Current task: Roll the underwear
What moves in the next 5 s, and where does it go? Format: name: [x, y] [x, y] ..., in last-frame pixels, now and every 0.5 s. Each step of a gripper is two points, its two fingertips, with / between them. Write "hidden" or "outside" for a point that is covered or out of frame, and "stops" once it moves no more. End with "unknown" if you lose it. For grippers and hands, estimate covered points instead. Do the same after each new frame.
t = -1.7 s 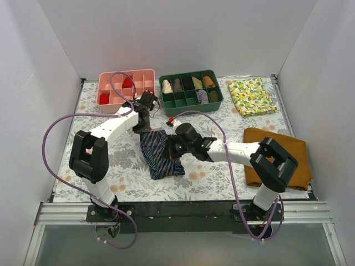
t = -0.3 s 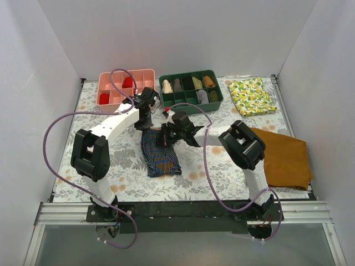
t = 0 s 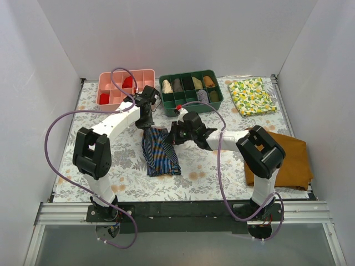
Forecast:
robot's left gripper: [143, 128]/[145, 128] [145, 128]/[146, 127] [146, 126]/[148, 125] [155, 124]/[157, 124] [157, 124]/[159, 123] [161, 123]/[162, 122] [167, 124]/[169, 124] [172, 125]/[173, 125] [174, 127]/[176, 127] [176, 129]/[179, 128] [175, 129]/[185, 126]
robot's right gripper: [165, 140]/[165, 140] [161, 132]/[161, 132] [155, 131]/[155, 131] [158, 133]/[158, 133] [168, 122]/[170, 122] [180, 137]/[180, 137] [178, 137]/[178, 137] [176, 137]/[176, 137] [183, 139]/[184, 139] [189, 143]/[191, 143] [195, 147]/[197, 147]

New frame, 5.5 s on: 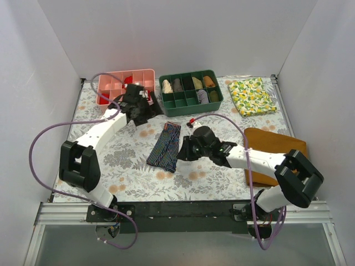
navy striped underwear: [166, 149] [166, 149] [166, 149] [166, 149] [166, 149] [165, 149] [166, 149] [169, 150] [172, 150] [174, 151] [178, 153]
robot's left gripper: [148, 121]/[164, 113] [133, 141]/[149, 131] [129, 141]/[144, 131] [129, 142]/[145, 132] [129, 143]/[144, 133] [129, 143]/[144, 133] [129, 143]/[144, 133] [130, 143]/[145, 134] [131, 144]/[146, 134] stops
robot's right gripper: [177, 157]/[179, 156] [161, 158]/[166, 157] [157, 157]/[163, 157] [157, 158]/[162, 158] [154, 157]/[159, 158] [156, 159]/[156, 159] [157, 154]/[157, 154] [167, 160]/[167, 160] [170, 158]/[170, 158] [178, 163]/[178, 163] [183, 161]/[183, 161]

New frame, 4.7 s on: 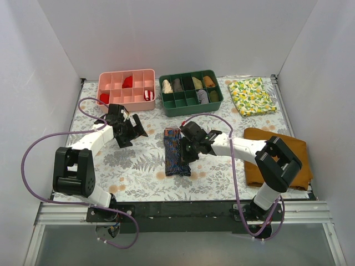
navy striped underwear: [176, 152] [180, 153] [184, 156] stops
robot's left gripper: [132, 144]/[147, 135] [133, 146]/[148, 137] [133, 147]/[148, 139] [133, 147]/[148, 139] [139, 136]/[153, 128] [163, 122]/[175, 120] [170, 127]/[181, 129] [173, 132]/[183, 136] [172, 137]/[180, 140] [175, 136]/[177, 136] [176, 133]/[177, 133]
robot's right gripper: [179, 163]/[179, 163] [184, 161]/[184, 161] [193, 166]/[193, 166] [194, 167]/[198, 167] [193, 160]/[200, 158] [193, 166]/[197, 165] [189, 168]/[194, 168] [189, 169]/[194, 168] [189, 170]/[194, 169] [190, 171]/[194, 170] [194, 173]/[198, 173]

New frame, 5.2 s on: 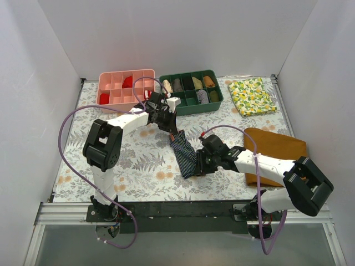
navy striped underwear: [186, 155] [186, 155] [186, 154] [184, 151] [183, 149] [185, 151] [187, 152] stops
robot's left gripper: [176, 132]/[177, 133] [176, 132]/[177, 133] [177, 131]/[178, 131] [175, 126]/[176, 126] [175, 124]/[177, 125] [169, 112]/[179, 116] [162, 126]/[173, 128] [176, 137]/[181, 137] [179, 135]/[184, 135] [180, 136]/[185, 136] [179, 131]/[184, 131]
robot's right gripper: [194, 173]/[198, 173] [193, 168]/[196, 168] [193, 168]/[195, 168] [191, 167]/[193, 167] [189, 166]/[191, 166] [191, 167]/[197, 166] [199, 163]/[204, 163] [189, 164]/[191, 164] [189, 169]/[191, 168] [189, 169]/[191, 169] [191, 171]/[193, 171]

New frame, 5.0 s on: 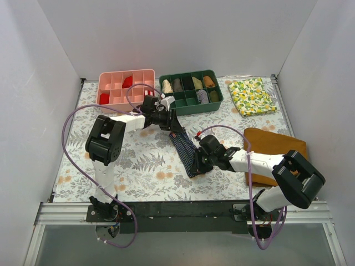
robot's left gripper: [178, 130]/[183, 130] [177, 125]/[184, 126] [185, 109]/[191, 110] [193, 124]/[201, 125] [191, 131]/[200, 132] [184, 137]/[193, 138] [173, 151]/[183, 152] [167, 158]/[178, 159] [165, 160]/[176, 161] [164, 164]/[172, 164] [161, 161]/[171, 162]
robot's right gripper: [191, 171]/[193, 171] [191, 162]/[194, 161] [185, 168]/[191, 166] [178, 176]/[186, 173] [180, 174]/[189, 172] [196, 174]/[208, 173] [209, 168]/[222, 167] [209, 156]/[222, 154] [212, 164]/[225, 164] [210, 163]/[222, 163] [205, 155]/[217, 153]

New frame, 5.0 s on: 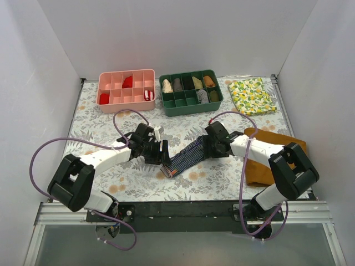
robot's left gripper: [161, 164]/[171, 164] [161, 162]/[172, 163] [164, 163]/[172, 163] [167, 163]/[170, 163] [165, 169]/[167, 168] [160, 173]/[166, 171] [157, 165]/[168, 163] [165, 175]/[172, 173] [172, 174]/[179, 172] [173, 183]/[179, 182] [175, 176]/[184, 175]
robot's right gripper: [206, 156]/[218, 156] [206, 150]/[217, 148] [205, 150]/[216, 149] [205, 155]/[216, 154] [204, 156]/[214, 156] [203, 156]/[213, 156] [194, 150]/[196, 150] [186, 151]/[187, 151] [184, 152]/[186, 152] [186, 152]/[188, 152] [186, 150]/[189, 149]

